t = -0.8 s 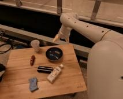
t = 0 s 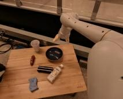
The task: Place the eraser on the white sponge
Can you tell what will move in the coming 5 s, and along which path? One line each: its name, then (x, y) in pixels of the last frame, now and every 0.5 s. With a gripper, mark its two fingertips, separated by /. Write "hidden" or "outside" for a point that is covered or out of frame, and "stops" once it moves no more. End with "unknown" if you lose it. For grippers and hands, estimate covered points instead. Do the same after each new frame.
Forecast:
robot's right gripper: (54, 43)/(67, 44) (54, 43)/(67, 44) (54, 43)/(67, 44) (51, 45)/(64, 46) (48, 47)/(61, 47) (45, 49)/(58, 48) (43, 51)/(53, 50) (38, 52)/(54, 50) (36, 55)/(50, 52) (33, 57)/(47, 54) (31, 59)/(46, 55)

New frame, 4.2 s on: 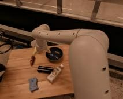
robot's right gripper: (34, 56)/(49, 53) (33, 58)/(47, 54) (31, 60)/(45, 55) (31, 60)/(44, 56) (32, 61)/(45, 56) (32, 62)/(45, 58) (33, 63)/(46, 60) (33, 64)/(46, 61) (33, 65)/(46, 62) (34, 66)/(47, 63) (34, 67)/(47, 64)

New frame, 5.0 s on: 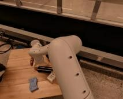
robot's right gripper: (34, 67)/(47, 64) (35, 68)/(46, 65) (39, 67)/(43, 66) (39, 67)/(42, 66) (40, 66)/(42, 65) (39, 66)/(42, 65) (39, 65)/(41, 65) (39, 65)/(41, 64) (39, 65)/(41, 64) (38, 65)/(40, 64) (37, 65)/(40, 64)

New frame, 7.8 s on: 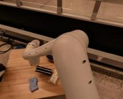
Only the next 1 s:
robot's right gripper: (35, 66)/(38, 65) (34, 64)/(43, 60) (33, 66)/(45, 60)

